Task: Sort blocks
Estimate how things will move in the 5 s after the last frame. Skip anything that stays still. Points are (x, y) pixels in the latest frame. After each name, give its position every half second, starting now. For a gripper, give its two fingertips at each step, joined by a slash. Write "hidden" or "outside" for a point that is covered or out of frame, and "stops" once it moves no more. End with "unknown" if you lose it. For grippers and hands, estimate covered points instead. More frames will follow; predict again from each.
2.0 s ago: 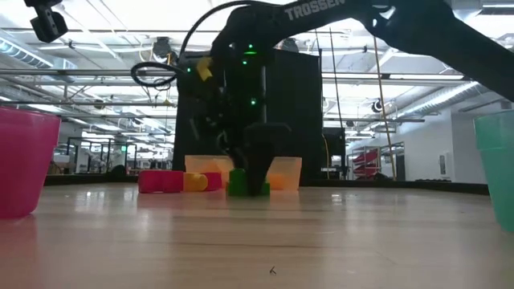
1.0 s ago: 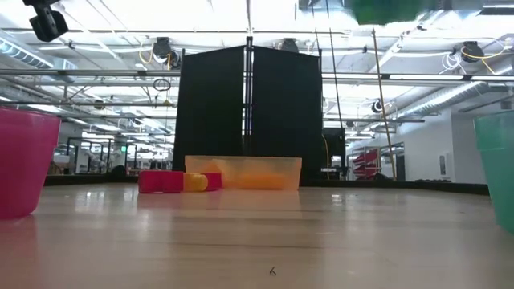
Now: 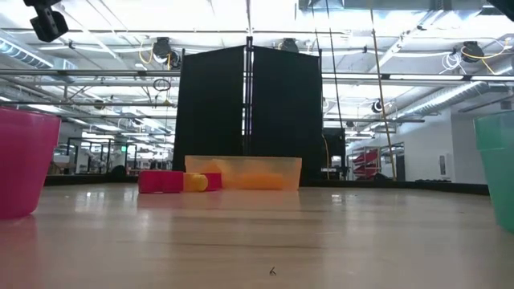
yellow block: (192, 182) (192, 182) (192, 182) (195, 182) (209, 184) (194, 177) (204, 126) (231, 138) (245, 159) (237, 166) (233, 170)
rounded red block: (206, 181) (206, 181) (206, 181) (206, 181) (238, 182) (246, 182) stops
robot's left gripper: outside outside outside (81, 0)/(81, 0) (80, 3)/(80, 3) stops
robot's right gripper: outside outside/(317, 27) (179, 114)/(205, 122) (172, 170)/(196, 166) (190, 189)/(211, 183) (203, 189)/(209, 187) (197, 132)/(204, 132) (238, 135)/(244, 135) (240, 138)/(261, 140) (218, 116)/(233, 119) (239, 165)/(253, 164)

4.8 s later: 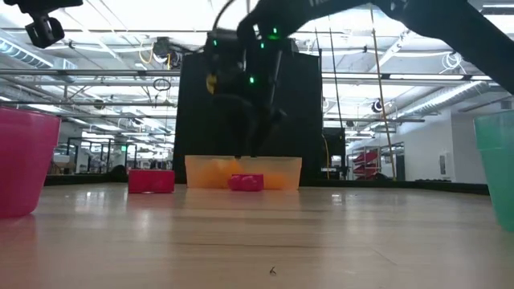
robot's right gripper: (236, 155)/(250, 154) (235, 177)/(251, 176) (238, 188)/(240, 187) (205, 161)/(206, 161) (65, 3)/(65, 3) outside outside (115, 97)/(126, 107) (132, 122)/(142, 125) (130, 175)/(140, 170) (146, 194)/(150, 190)

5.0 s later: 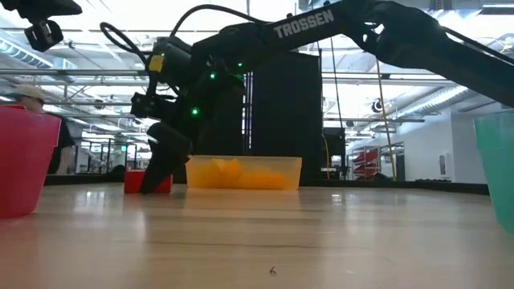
rectangular red block: (148, 182) (86, 62) hidden hidden hidden hidden hidden hidden hidden hidden hidden
robot's left gripper: (80, 14)/(80, 13) (80, 14)/(79, 14) (79, 14)/(79, 14) (80, 14)/(80, 14) (83, 16)/(83, 16) outside outside outside outside (123, 38)/(123, 38) (133, 78)/(133, 78)
robot's right gripper: (146, 194)/(150, 190) (121, 110)/(132, 114) outside outside outside outside outside outside outside outside outside/(449, 1)

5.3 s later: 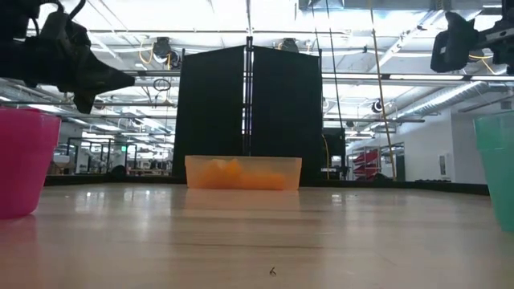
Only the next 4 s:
robot's left gripper: (135, 79)/(135, 79) (116, 69)/(116, 69) (121, 70)/(121, 70) stops
robot's right gripper: outside/(446, 16) outside/(443, 46) outside/(439, 49) (448, 60)/(406, 75) stops

